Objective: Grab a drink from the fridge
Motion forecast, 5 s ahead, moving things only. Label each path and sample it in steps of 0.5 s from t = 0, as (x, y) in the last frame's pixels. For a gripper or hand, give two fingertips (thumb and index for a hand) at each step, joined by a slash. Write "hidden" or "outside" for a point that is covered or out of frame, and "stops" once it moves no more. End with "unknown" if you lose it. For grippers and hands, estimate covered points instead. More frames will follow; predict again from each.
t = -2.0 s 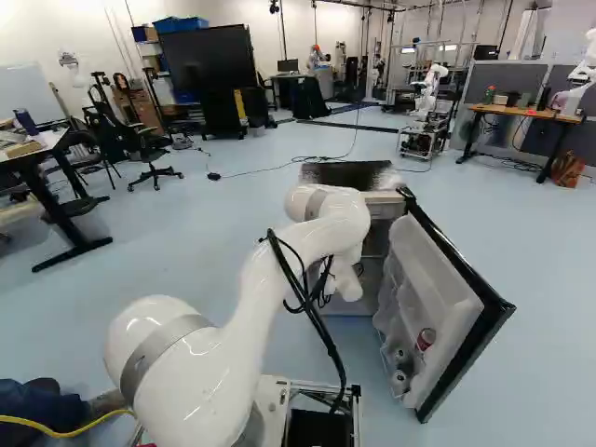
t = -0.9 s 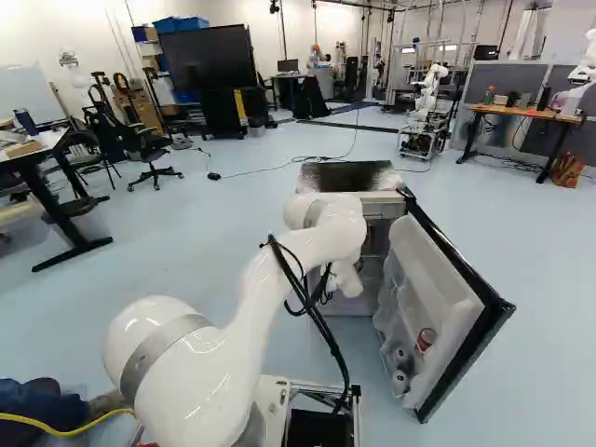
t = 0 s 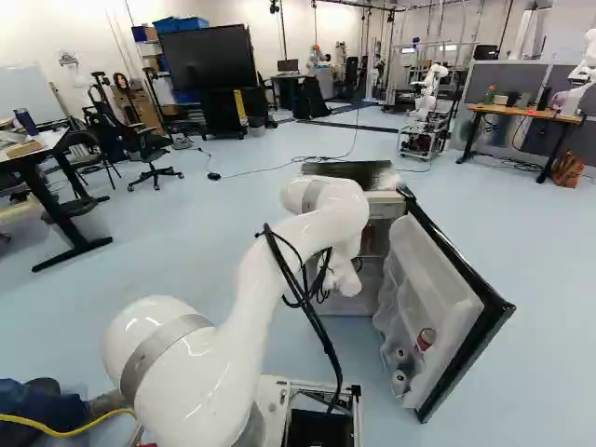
black gripper with orange tips: (334, 237)/(348, 237) (332, 238)/(346, 238) (331, 241)/(345, 241) (327, 245)/(342, 245) (324, 248)/(339, 248) (321, 250)/(337, 250) (320, 247)/(336, 247) (319, 245)/(334, 245) (319, 236)/(335, 236) (319, 227)/(335, 227) (320, 217)/(335, 217)

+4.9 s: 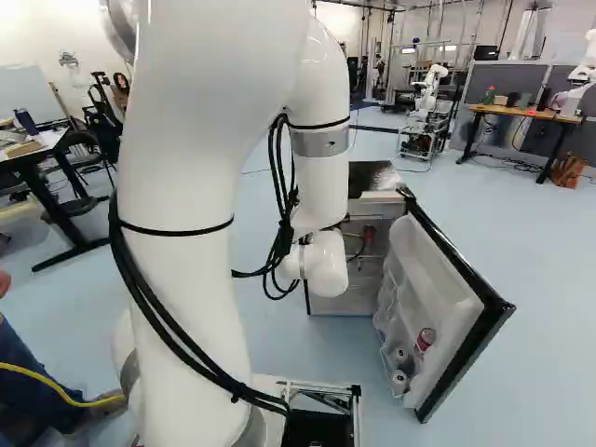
black gripper with orange tips: (319, 220)/(335, 220) (320, 206)/(336, 206) (321, 194)/(337, 194) (322, 188)/(338, 188) (323, 181)/(339, 181) (324, 177)/(340, 177) (324, 179)/(340, 179) (317, 178)/(348, 177) (321, 176)/(364, 173) (334, 174)/(380, 170) (349, 171)/(394, 174)

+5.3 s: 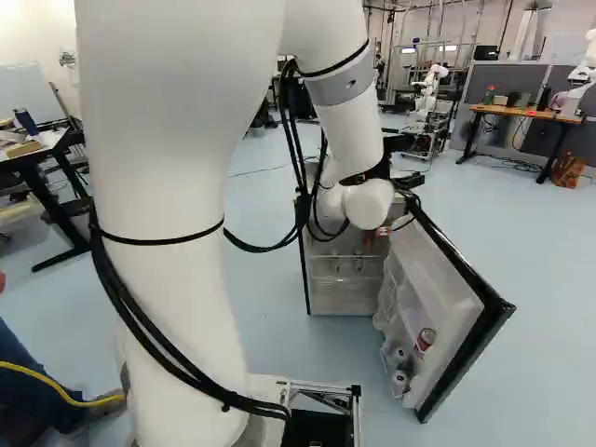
black mini fridge door: (440, 304) (440, 304) (440, 304) (440, 304) (440, 304) (440, 304) (440, 304) (440, 304) (440, 304) (435, 304) (410, 305)
black gripper with orange tips: (359, 169)/(402, 177) (374, 172)/(419, 181) (390, 174)/(435, 185) (410, 186)/(460, 200) (432, 199)/(487, 217) (453, 212)/(514, 235) (451, 217)/(514, 243) (451, 226)/(503, 254) (454, 233)/(502, 262) (448, 241)/(495, 272) (436, 248)/(482, 278)

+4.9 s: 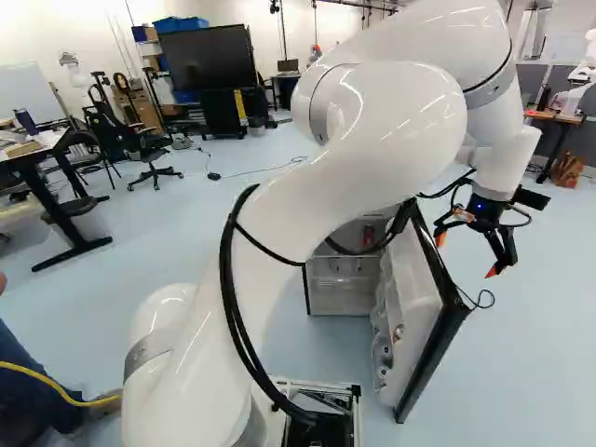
black mini fridge door: (416, 306) (386, 297) (368, 287) (360, 279) (355, 272) (350, 265) (352, 260) stops
black gripper with orange tips: (439, 247)/(485, 277) (423, 251)/(470, 281) (413, 254)/(460, 285) (406, 256)/(452, 287) (396, 258)/(443, 287) (386, 260)/(434, 287) (381, 258)/(431, 283) (373, 254)/(426, 280) (362, 256)/(415, 274) (348, 252)/(399, 259) (332, 242)/(382, 241)

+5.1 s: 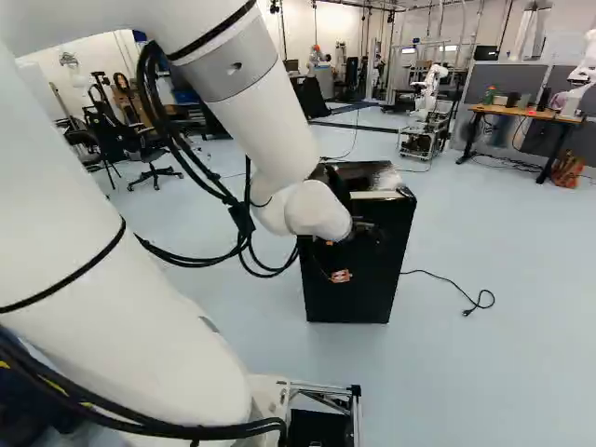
black gripper with orange tips: (329, 240)/(378, 237) (317, 232)/(367, 229) (309, 223)/(359, 222) (307, 219)/(357, 219) (307, 217)/(355, 217) (306, 213)/(355, 213) (307, 210)/(355, 210) (308, 207)/(355, 207) (309, 205)/(355, 205) (305, 207)/(353, 207) (301, 205)/(350, 205)

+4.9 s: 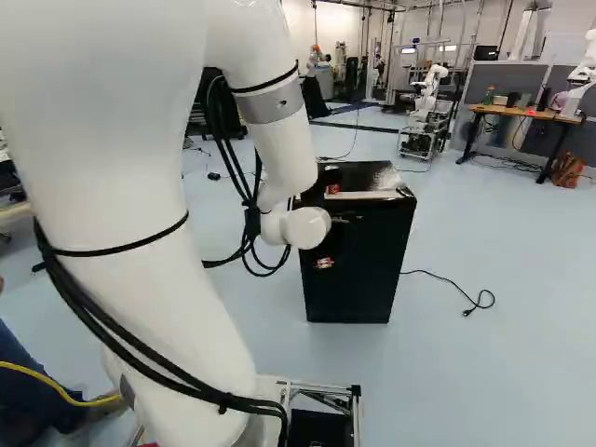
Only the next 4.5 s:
red soda can: (332, 180) (332, 180) (332, 180) (332, 180) (332, 180) (332, 180) (332, 179) (332, 170) (331, 161) (325, 162)
black gripper with orange tips: (302, 207)/(351, 207) (298, 198)/(347, 198) (303, 187)/(351, 187) (309, 178)/(354, 178) (312, 175)/(355, 175) (315, 174)/(354, 174) (325, 174)/(342, 173) (325, 165)/(342, 164) (323, 156)/(340, 156) (318, 158)/(335, 157)
human hand: (2, 280)/(0, 291) outside outside (2, 281)/(0, 291) (2, 281)/(0, 291) (1, 281)/(0, 291) (1, 281)/(0, 291) outside (6, 280)/(1, 296) (37, 284)/(29, 301)

